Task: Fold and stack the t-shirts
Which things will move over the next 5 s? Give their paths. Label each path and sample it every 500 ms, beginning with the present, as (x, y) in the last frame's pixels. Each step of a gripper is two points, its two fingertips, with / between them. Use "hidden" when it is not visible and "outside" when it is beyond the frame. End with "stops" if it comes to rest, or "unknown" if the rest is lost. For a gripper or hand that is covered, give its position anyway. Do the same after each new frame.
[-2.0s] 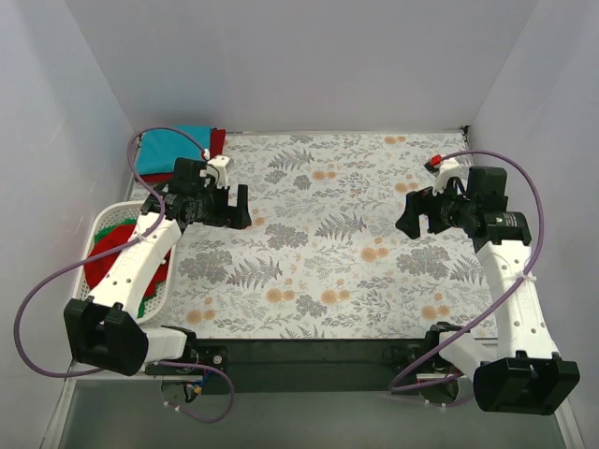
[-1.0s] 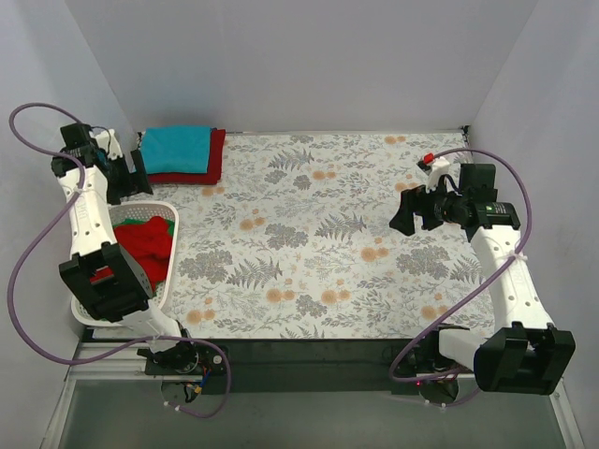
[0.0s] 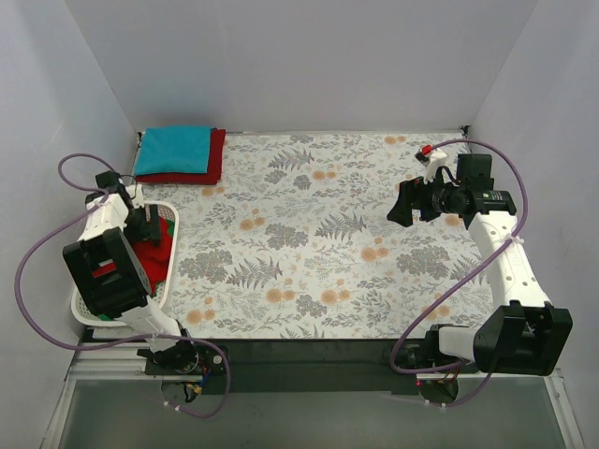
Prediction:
red t-shirt: (128, 262) (128, 255) (147, 193) (272, 147) (364, 140) (362, 229) (362, 235) (362, 235) (355, 228) (358, 233) (356, 233)
robot's left gripper: (129, 250)/(156, 245) (133, 213)/(136, 213) (129, 92)/(133, 92) (277, 32)/(280, 33) (323, 62)/(326, 64) (237, 183)/(262, 194) (291, 238)/(304, 251) (312, 256)/(318, 265) (260, 228)/(268, 233) (299, 244)/(307, 257) (300, 256)/(311, 271)
robot's right gripper: (388, 215)/(411, 206) (389, 214)/(412, 204) (388, 211)/(411, 201) (396, 207)/(422, 194) (410, 206)/(440, 192) (411, 246)/(434, 226) (408, 276)/(418, 265) (411, 292)/(420, 282) (408, 265)/(417, 255) (406, 268)/(415, 257) (411, 293)/(419, 283)

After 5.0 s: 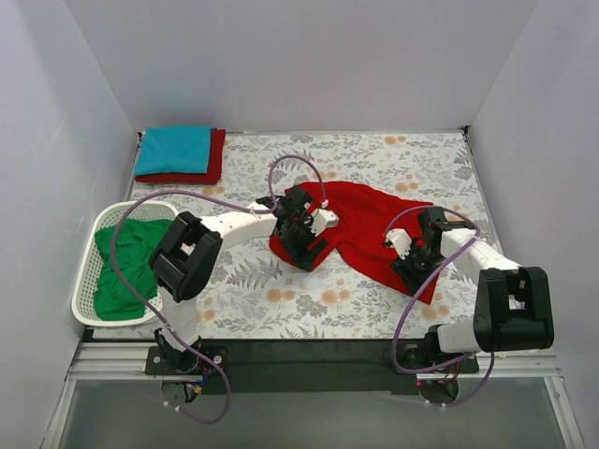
robot's left gripper: (300, 256)/(310, 270) (292, 281)/(293, 283) (258, 242)/(266, 242) (257, 234)/(265, 239) (259, 248)/(268, 253) (263, 255)/(270, 266) (275, 262)/(280, 276) (291, 260)/(294, 276) (305, 280)/(305, 286) (306, 284)/(308, 299) (286, 284)/(288, 302)
robot's right gripper: (411, 293)/(419, 283) (419, 285)/(419, 285) (412, 275)/(412, 275) (414, 280)/(418, 275) (419, 307)/(425, 298) (421, 303)/(427, 292) (422, 297)/(424, 293) (423, 293)/(423, 293) (421, 293)/(421, 293) (417, 293)/(417, 293) (416, 294)/(416, 294)

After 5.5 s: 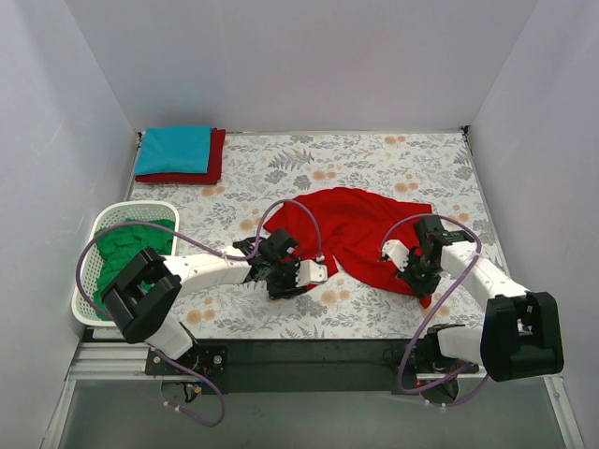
red t-shirt: (354, 238) (354, 238) (355, 239) (354, 240) (354, 240) (347, 229) (333, 204) (320, 177) (326, 139) (331, 177) (321, 157)
robot's left gripper: (288, 286)/(289, 298) (280, 290)/(281, 292) (271, 290)/(271, 291) (271, 291)/(271, 293) (271, 291)/(271, 293) (271, 291)/(271, 293) (257, 219)/(258, 221) (225, 127)/(227, 128) (156, 55)/(160, 56) (117, 47)/(122, 49) (164, 52)/(168, 53)
robot's right gripper: (418, 295)/(418, 295) (413, 283)/(413, 283) (409, 288)/(417, 273) (414, 301)/(420, 289) (419, 304)/(427, 291) (421, 307)/(426, 297) (424, 254)/(424, 254) (455, 153)/(455, 153) (531, 68)/(531, 68) (567, 47)/(567, 47) (501, 63)/(501, 63)

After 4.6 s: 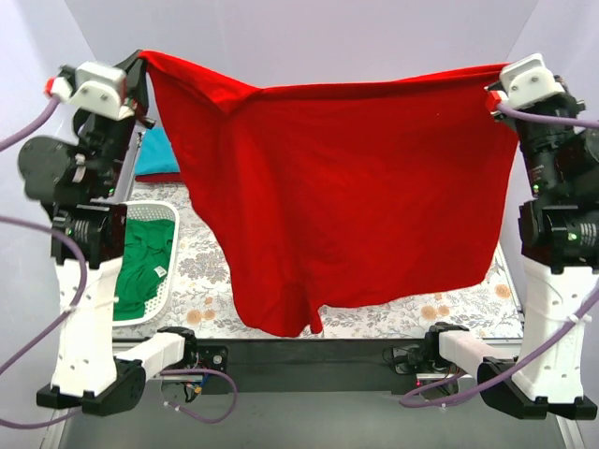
red t-shirt: (332, 186) (323, 152) (327, 147) (319, 239) (323, 276) (329, 274) (332, 255) (334, 254) (337, 261) stops
robot's left gripper: (139, 48)/(143, 50) (161, 57)/(164, 58) (96, 84)/(101, 85) (58, 121)/(64, 123) (209, 185)/(211, 186) (238, 183)/(240, 184) (251, 168)/(252, 169) (251, 172)/(252, 173) (249, 219)/(251, 220) (249, 252)/(250, 253) (252, 254)/(253, 254)
robot's right gripper: (534, 59)/(534, 59) (501, 65)/(501, 65) (541, 90)/(541, 90) (597, 101)/(597, 101) (446, 179)/(446, 179) (418, 191)/(418, 191) (420, 167)/(420, 167) (418, 169)/(418, 169) (430, 179)/(430, 179) (428, 202)/(428, 202) (429, 205)/(429, 205)

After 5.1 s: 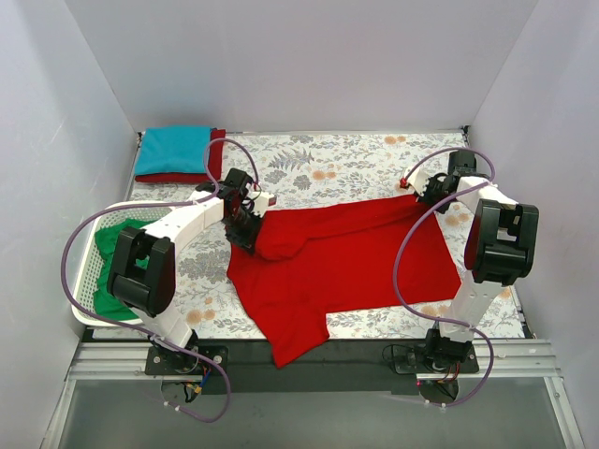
red t-shirt: (339, 266) (339, 260) (337, 255) (335, 251) (337, 258) (338, 263) stops
robot's left gripper: (252, 253)/(253, 254) (250, 209)/(251, 210) (246, 190)/(247, 191) (247, 168)/(249, 168) (253, 199)/(254, 200) (252, 231)/(254, 232) (251, 236)/(253, 237) (249, 248)/(259, 252) (241, 225)/(247, 226) (238, 230)/(239, 230) (238, 199)/(246, 200)
robot's right gripper: (429, 205)/(429, 205) (433, 175)/(433, 175) (430, 175)/(430, 175) (429, 171)/(429, 171) (427, 176)/(427, 176) (426, 192)/(426, 192) (428, 196)/(428, 196) (430, 210)/(433, 199) (427, 193)/(432, 184) (411, 208)/(413, 205) (420, 207)/(427, 201)

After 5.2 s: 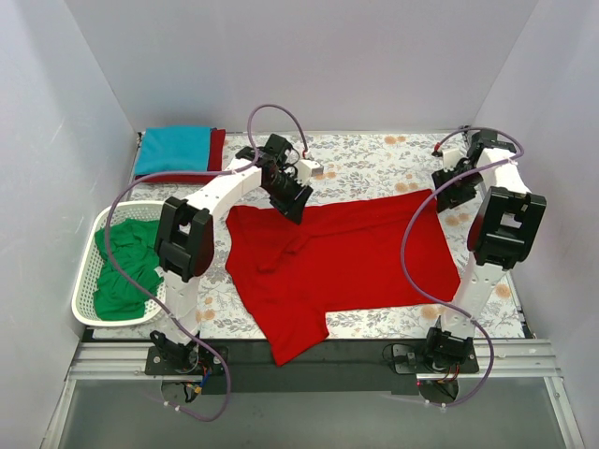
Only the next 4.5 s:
robot's left gripper: (292, 216)/(299, 223) (287, 225)/(294, 232) (288, 228)/(296, 234) (297, 233)/(304, 240) (295, 243)/(300, 249) (298, 239)/(300, 241) (291, 241)/(293, 243) (296, 240)/(300, 245) (294, 245)/(297, 248) (291, 242)/(292, 243)
robot's right gripper: (437, 211)/(448, 207) (434, 207)/(445, 204) (434, 208)/(437, 207) stops

